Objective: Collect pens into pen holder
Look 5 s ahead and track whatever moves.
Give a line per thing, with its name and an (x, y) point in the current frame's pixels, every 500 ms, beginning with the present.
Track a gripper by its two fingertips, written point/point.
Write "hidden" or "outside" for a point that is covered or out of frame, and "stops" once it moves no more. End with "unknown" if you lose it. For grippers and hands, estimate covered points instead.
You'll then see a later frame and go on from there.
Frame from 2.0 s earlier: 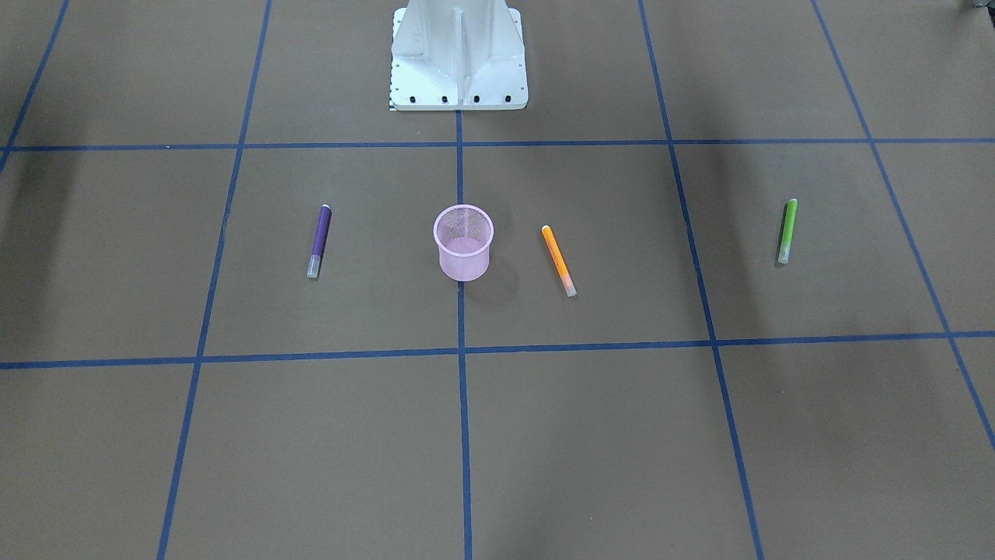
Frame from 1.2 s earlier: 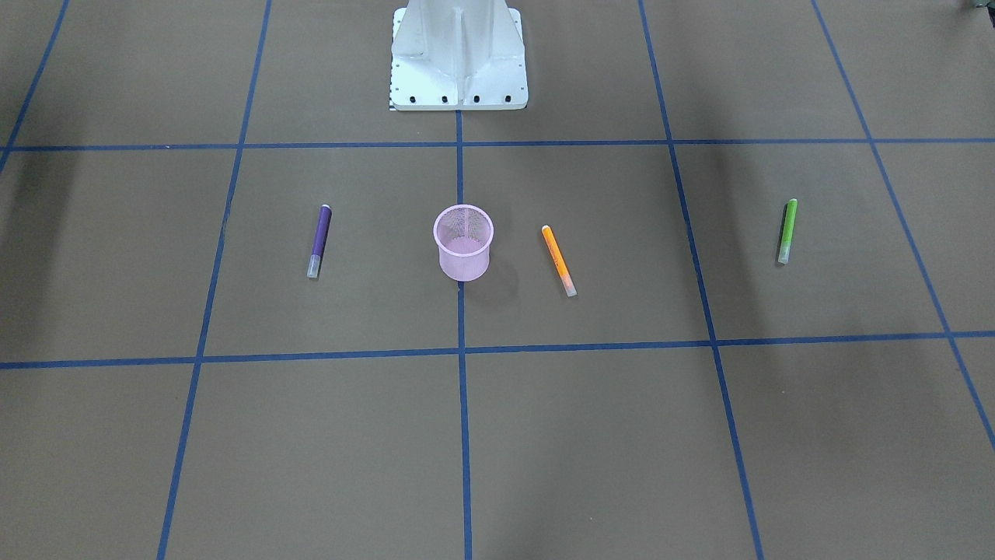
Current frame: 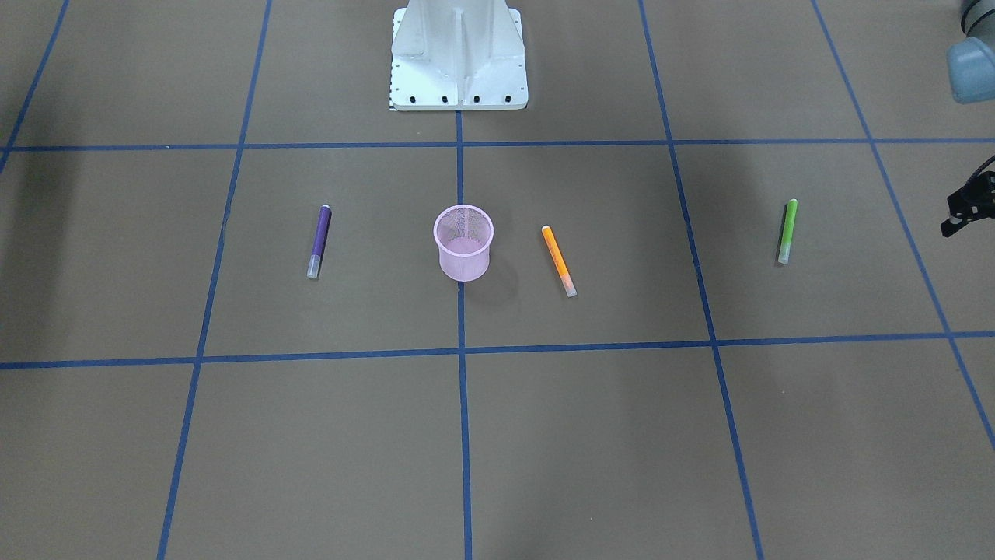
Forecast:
robot's left gripper: outside/(947, 234) (918, 252)/(859, 242) (851, 254)/(797, 246) (822, 252)/(769, 244) (819, 253)/(770, 244) (814, 254)/(771, 245) (813, 253)/(770, 245) (809, 256)/(768, 247) (799, 249)/(759, 240) (795, 247)/(765, 240) (791, 242)/(774, 238)

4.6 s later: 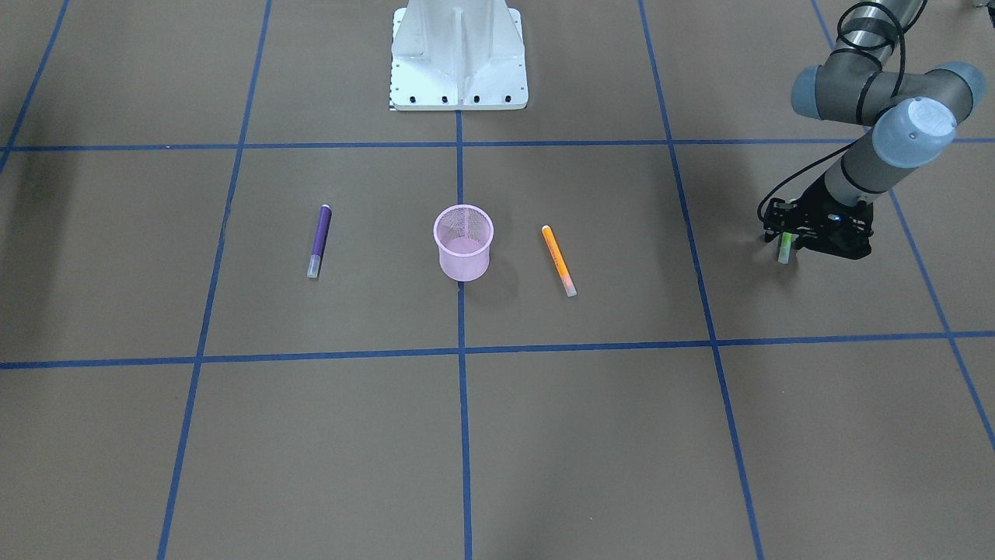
green pen: (788, 232) (785, 224) (781, 216) (752, 217) (717, 219) (684, 223) (651, 226) (625, 230) (626, 235) stops
robot's left gripper: (794, 247)/(766, 240) (790, 239)/(779, 236) (783, 229)/(774, 227) (751, 237)/(741, 234) (709, 232)/(698, 227) (661, 235)/(649, 228) (634, 242)/(622, 234) (627, 245)/(615, 237) (627, 249)/(616, 241) stops

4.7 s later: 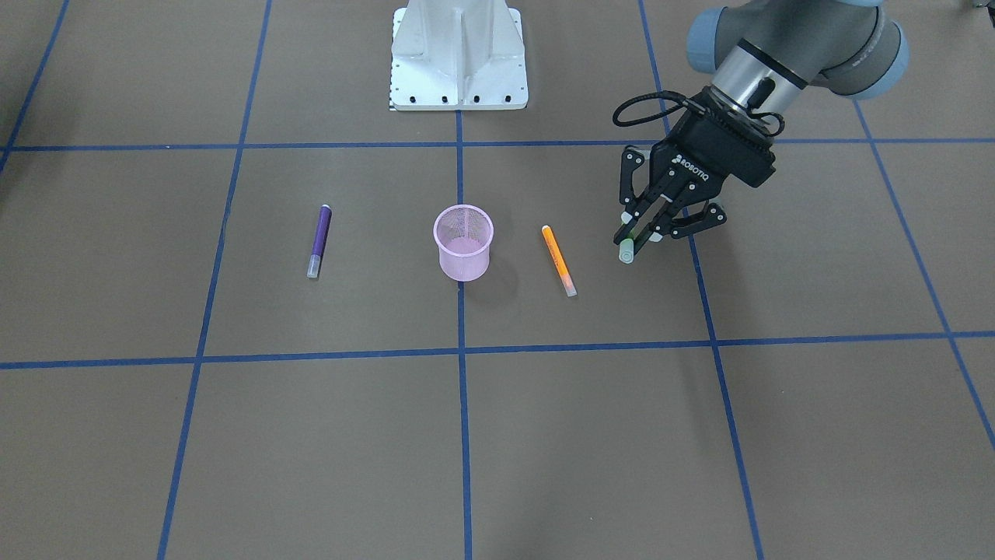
green pen: (627, 240) (627, 241) (628, 243) (618, 241) (584, 232) (549, 222) (498, 220) (467, 224) (468, 228) stops
robot's left gripper: (628, 252)/(617, 244) (629, 254)/(618, 246) (630, 255)/(618, 247) (627, 255)/(615, 247) (589, 251)/(578, 242) (530, 234)/(520, 225) (474, 234)/(465, 225) (456, 238)/(448, 229) (461, 248)/(453, 240) (460, 248)/(451, 240) (460, 246)/(439, 226)

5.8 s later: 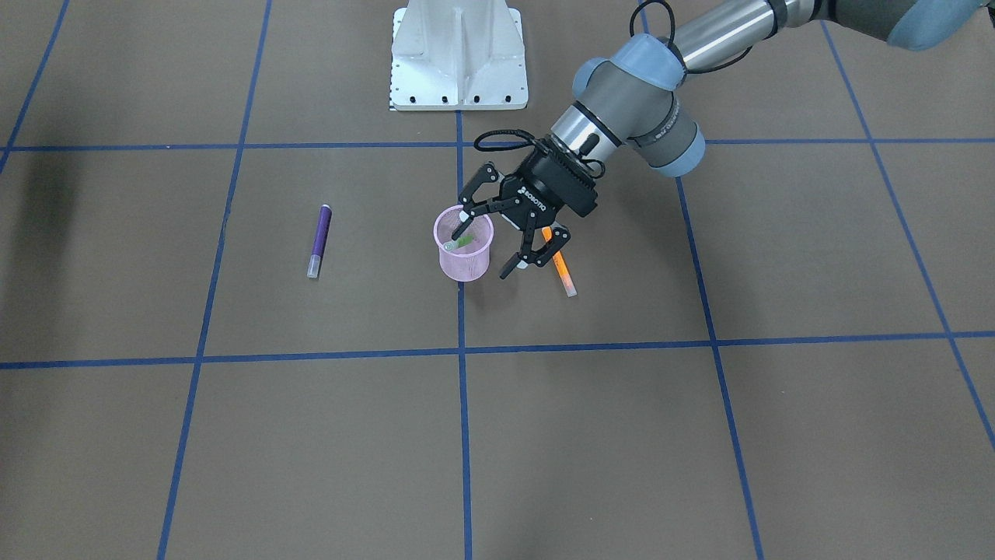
yellow pen: hidden hidden hidden hidden (246, 258) (280, 250) (300, 244) stops
robot's left gripper: (510, 285)/(464, 252) (581, 293)/(528, 276) (633, 277)/(570, 277) (644, 267)/(584, 274) (621, 258)/(566, 267) (598, 264)/(549, 272) (584, 269)/(553, 274) (579, 272)/(553, 276) stops
robot's right gripper: outside outside outside (111, 272)/(98, 282) (233, 256)/(222, 266) (287, 244)/(276, 254) (298, 240)/(287, 250) stops

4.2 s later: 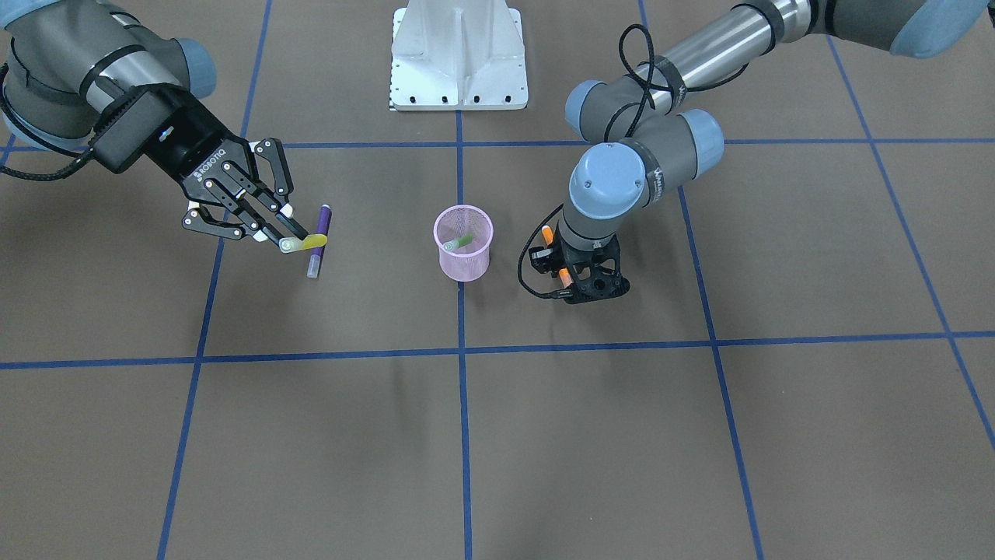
orange pen: (558, 261) (558, 261) (558, 261) (558, 262) (567, 273) (587, 287) (622, 303) (626, 306) (627, 307) (627, 308) (610, 310)
yellow pen: (303, 243) (304, 242) (304, 242) (306, 241) (351, 225) (402, 218) (462, 222) (469, 224) (465, 233) (460, 243) (460, 243)
robot's left gripper: (575, 270)/(552, 273) (573, 270)/(554, 273) (569, 270)/(554, 273) (563, 270)/(554, 272) (567, 282)/(557, 283) (606, 303)/(595, 303) (625, 311)/(614, 311) (631, 314)/(620, 314) (632, 316)/(621, 315) (630, 318)/(618, 317) (614, 330)/(603, 327)
robot's right gripper: (302, 239)/(291, 249) (302, 239)/(292, 249) (302, 238)/(292, 248) (304, 235)/(294, 245) (357, 215)/(347, 226) (428, 205)/(418, 215) (468, 217)/(459, 226) (479, 222)/(470, 230) (482, 216)/(465, 231) (492, 189)/(444, 232) (469, 198)/(413, 235)

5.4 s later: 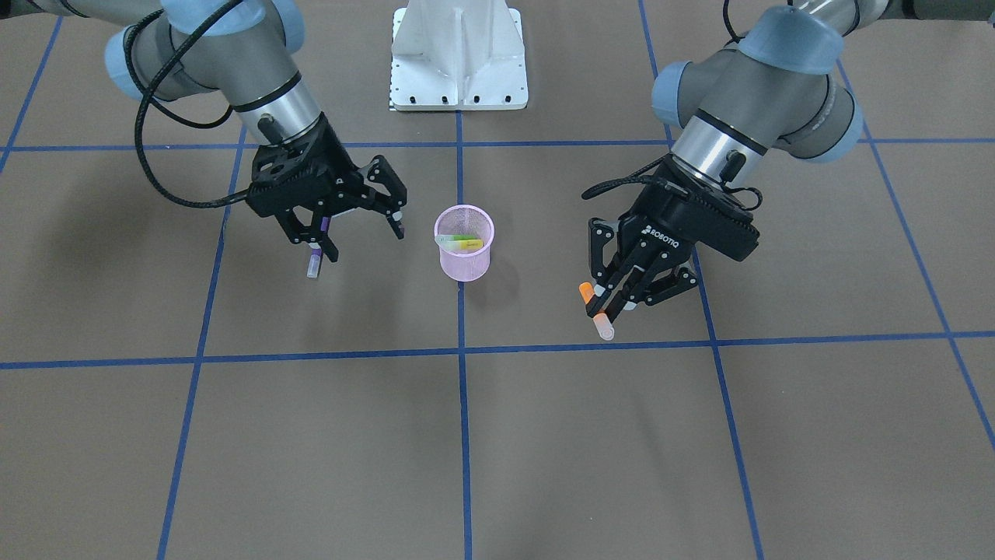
orange pen: (595, 311) (570, 300) (547, 291) (544, 291) (547, 293) (550, 296) (552, 298) (552, 299) (551, 298) (543, 291) (535, 285)
robot's left gripper: (602, 323)/(590, 317) (585, 313)/(574, 306) (551, 300)/(540, 293) (548, 301)/(537, 294) (552, 303)/(542, 296) (555, 307)/(545, 300) (555, 307)/(545, 301) (556, 308)/(545, 301) (556, 308)/(546, 302) (554, 308)/(543, 302) (545, 301)/(535, 293)
robot's right gripper: (402, 235)/(342, 257) (341, 254)/(281, 254) (326, 263)/(270, 256) (338, 270)/(285, 266) (344, 259)/(294, 256) (338, 257)/(296, 254) (336, 256)/(303, 253) (336, 255)/(306, 252) (331, 255)/(311, 253) (325, 252)/(315, 251) (317, 253)/(307, 252)

